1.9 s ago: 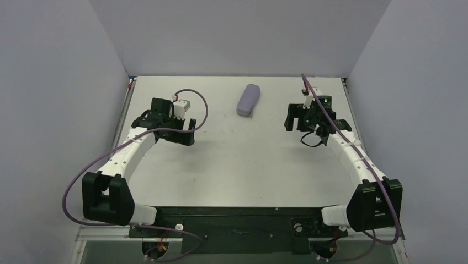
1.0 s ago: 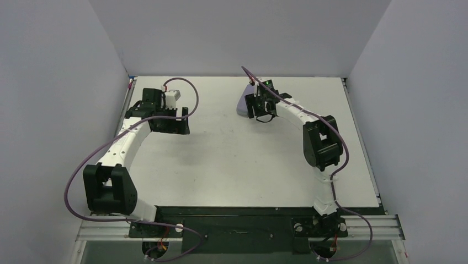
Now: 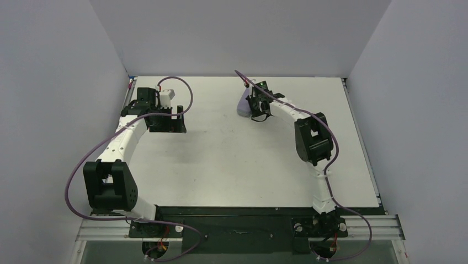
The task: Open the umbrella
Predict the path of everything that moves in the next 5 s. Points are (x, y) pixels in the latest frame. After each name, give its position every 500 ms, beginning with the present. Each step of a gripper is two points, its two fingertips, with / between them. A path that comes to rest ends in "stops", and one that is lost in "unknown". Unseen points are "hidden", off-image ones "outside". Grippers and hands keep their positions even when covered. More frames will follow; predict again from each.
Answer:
lavender zip case: (249, 101) (249, 134) (249, 141) (249, 142) (254, 147) (263, 155) (266, 157) stops
robot's left gripper: (167, 130)/(185, 131) (173, 134)/(190, 134) (175, 139)/(192, 140) (177, 128)/(193, 132) (193, 140)/(206, 151) (224, 154)/(233, 167) (233, 159)/(239, 167) (236, 156)/(241, 164) (239, 156)/(242, 161) (240, 155)/(244, 161) (245, 157)/(249, 164)
robot's right gripper: (252, 115)/(252, 115) (246, 142)/(246, 142) (242, 143)/(253, 136) (248, 144)/(256, 132) (258, 150)/(261, 140) (272, 162)/(273, 152) (275, 163)/(275, 151) (280, 168)/(282, 152) stops

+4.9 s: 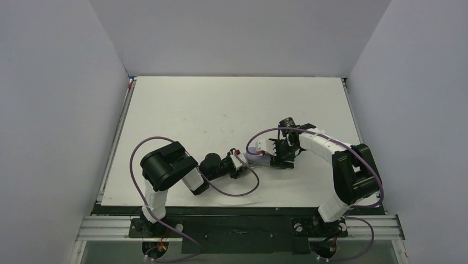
robot's left gripper: (245, 157)/(249, 164) (247, 159)/(247, 159) (245, 157)/(245, 157) (244, 161)/(244, 161) (247, 168)/(247, 168) (256, 173)/(256, 173) (257, 174)/(257, 174) (253, 171)/(253, 171) (248, 160)/(248, 160) (243, 155)/(243, 155) (248, 170)/(248, 170)
robot's right gripper: (283, 167)/(282, 156) (283, 167)/(283, 155) (284, 167)/(282, 156) (284, 164)/(277, 152) (284, 151)/(286, 135) (274, 148)/(286, 147) (266, 152)/(272, 152) (262, 154)/(265, 153) (262, 156)/(264, 155) (262, 160)/(263, 157) (266, 136)/(272, 129)

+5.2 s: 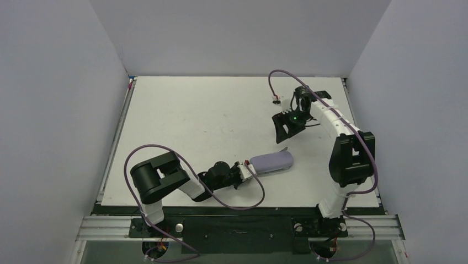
lavender zip case: (271, 162) (275, 162) (272, 162) (267, 158) (263, 152) (261, 152) (261, 152) (262, 153) (263, 154) stops
robot's left gripper: (252, 173)/(252, 173) (255, 172)/(255, 172) (253, 172)/(253, 172) (244, 165)/(244, 165) (245, 166)/(245, 166) (250, 172)/(250, 172) (253, 171)/(253, 171) (251, 171)/(251, 171) (250, 163)/(250, 163) (251, 153)/(251, 153) (231, 146)/(243, 157)
robot's right gripper: (277, 142)/(286, 138) (283, 156)/(294, 157) (287, 157)/(289, 157) (280, 151)/(282, 149) (270, 142)/(272, 138) (275, 140)/(286, 140) (263, 152)/(271, 153) (265, 153)/(265, 153) (267, 155)/(267, 155) (268, 156)/(268, 156) (262, 154)/(267, 152)

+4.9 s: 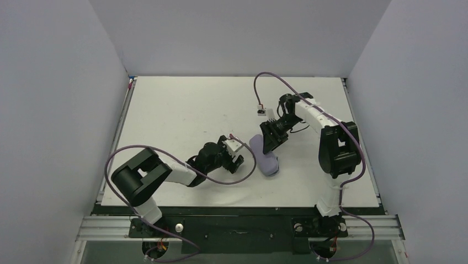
lavender zip case: (265, 155) (262, 157) (260, 158) (259, 158) (258, 158) (256, 160) (256, 160) (262, 151) (286, 138) (313, 127) (314, 126)
lavender and black folding umbrella: hidden (265, 158) (264, 158) (264, 158) (264, 158) (264, 158) (264, 158) (270, 149) (293, 137) (319, 121) (303, 101)
robot's left gripper: (233, 148)/(243, 159) (223, 146)/(237, 152) (225, 147)/(237, 143) (229, 147)/(240, 142) (234, 145)/(243, 141) (233, 150)/(239, 147) (233, 150)/(238, 148) (229, 147)/(235, 145) (219, 128)/(231, 125) (202, 118)/(216, 118) (182, 104)/(199, 107)
robot's right gripper: (264, 153)/(269, 151) (253, 158)/(258, 156) (242, 161)/(248, 156) (240, 164)/(247, 157) (239, 165)/(246, 157) (253, 144)/(264, 139) (255, 157)/(268, 150) (262, 152)/(263, 151) (294, 135)/(296, 134) (316, 120)/(318, 120) (304, 98)/(306, 98)

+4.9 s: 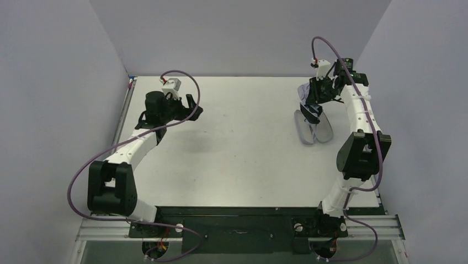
lavender and black folding umbrella: (309, 103) (268, 93) (254, 82) (252, 78) (257, 72) (261, 67) (254, 79) (248, 80) (248, 71) (252, 63) (255, 58)
robot's left gripper: (185, 107)/(202, 109) (195, 94)/(209, 104) (232, 107)/(240, 119) (240, 109)/(244, 113) (244, 116)/(244, 116) (243, 124)/(247, 131) (232, 103)/(235, 115) (246, 109)/(246, 115) (247, 119)/(246, 125) (245, 129)/(244, 135) (244, 131)/(244, 137)
robot's right gripper: (307, 103)/(308, 102) (268, 91)/(269, 90) (253, 80)/(254, 80) (254, 75)/(255, 75) (259, 69)/(260, 69) (266, 59)/(267, 60) (255, 74)/(256, 74) (250, 73)/(251, 72) (252, 58)/(253, 58) (259, 44)/(260, 43) (263, 34)/(264, 33)

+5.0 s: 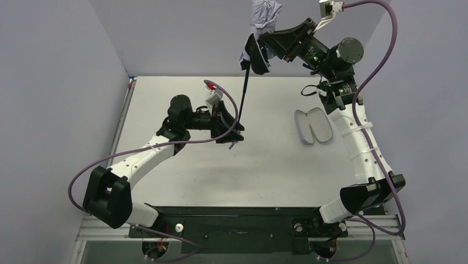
lavender and black folding umbrella: (255, 58) (254, 60) (255, 60) (256, 59) (256, 74) (250, 93) (248, 98) (243, 98) (243, 99) stops
robot's left gripper: (244, 131)/(244, 137) (242, 132)/(243, 138) (244, 131)/(244, 137) (244, 129)/(245, 135) (232, 104)/(239, 114) (239, 82)/(248, 96) (251, 87)/(254, 91) (245, 85)/(248, 87) (244, 88)/(249, 90) (246, 89)/(251, 92) (246, 91)/(251, 95)
robot's right gripper: (263, 34)/(264, 33) (262, 34)/(263, 34) (263, 35)/(264, 34) (262, 34)/(264, 34) (265, 51)/(267, 49) (251, 75)/(253, 73) (249, 80)/(251, 79) (259, 80)/(264, 77) (253, 82)/(256, 80) (246, 86)/(249, 83) (249, 84)/(249, 84)

